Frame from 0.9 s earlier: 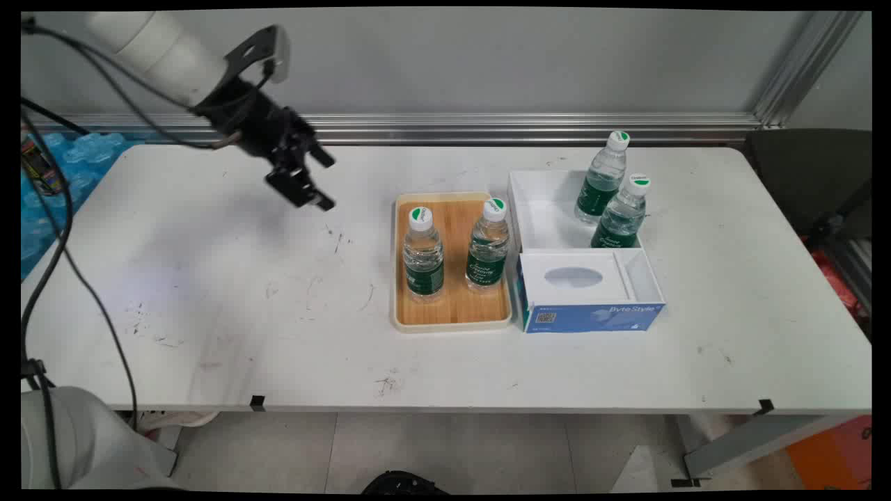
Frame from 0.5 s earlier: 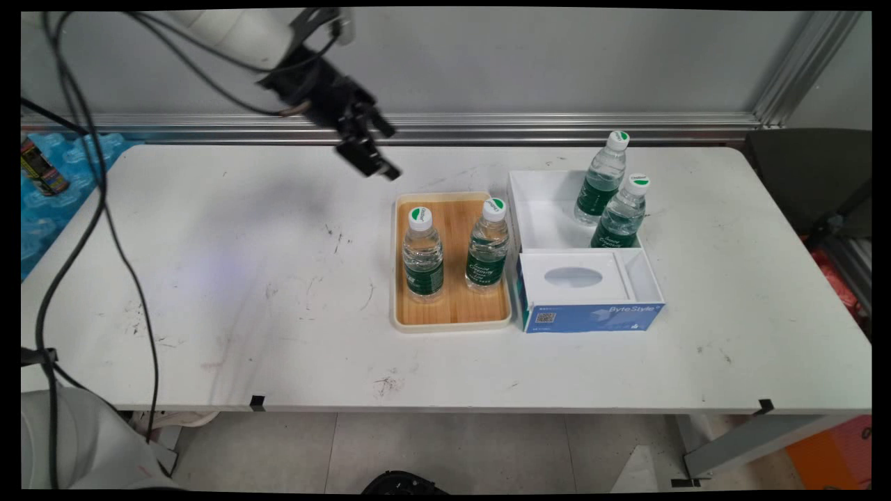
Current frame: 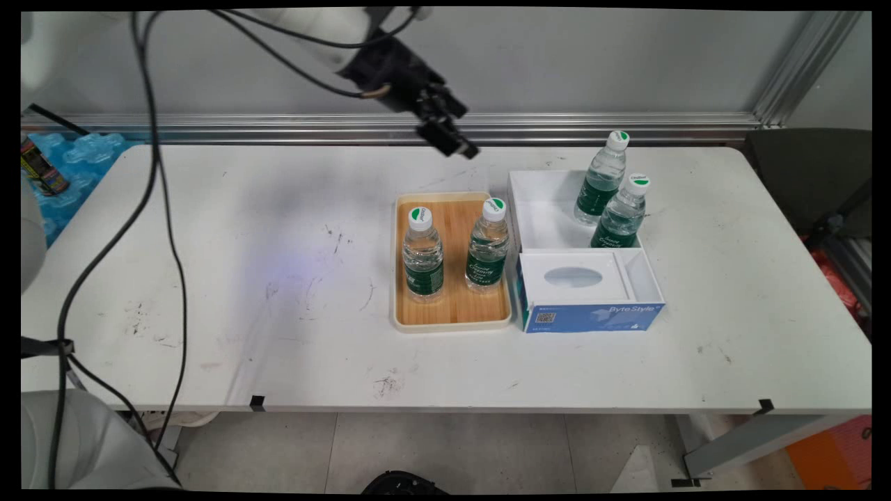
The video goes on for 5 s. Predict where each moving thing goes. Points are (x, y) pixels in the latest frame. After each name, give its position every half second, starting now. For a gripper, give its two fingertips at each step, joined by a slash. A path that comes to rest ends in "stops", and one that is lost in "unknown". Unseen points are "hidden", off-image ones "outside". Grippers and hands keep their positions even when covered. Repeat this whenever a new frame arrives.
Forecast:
water bottle with green label: (620, 225) (620, 225) (620, 225) (620, 225) (620, 225) (620, 225) (618, 227) (618, 218) (610, 185) (571, 151) (510, 129)
black robot gripper: (475, 153)/(465, 111) (542, 164)/(527, 122) (595, 187)/(576, 145) (624, 199)/(603, 159) (647, 211)/(626, 171) (654, 220)/(634, 179) (651, 226)/(634, 191) (651, 220)/(639, 193) (644, 186)/(634, 159) (603, 153)/(595, 128) (535, 131)/(530, 107)

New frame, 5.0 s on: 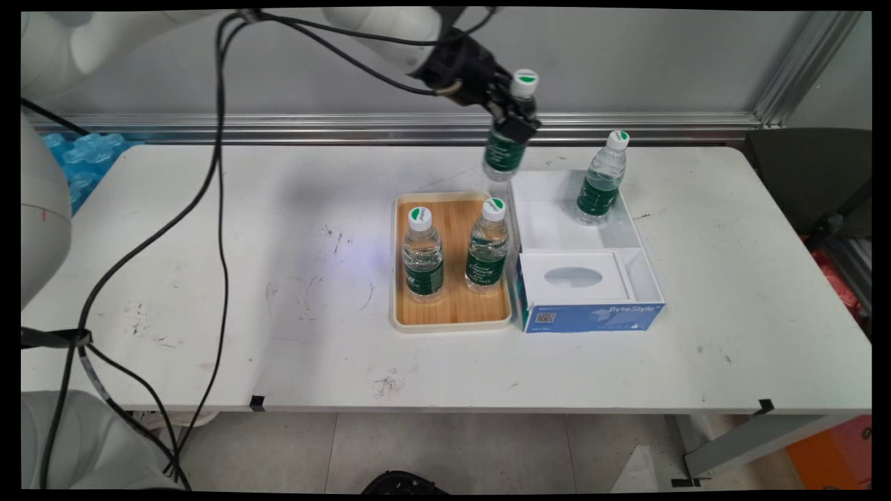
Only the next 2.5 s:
water bottle with green label: (510, 129) (469, 135) (448, 152) (445, 170) (452, 178) (465, 182)
black robot gripper: (535, 131)/(530, 107) (491, 136)/(489, 111) (469, 150)/(468, 127) (465, 169)/(463, 145) (472, 177)/(470, 153) (484, 180)/(480, 157)

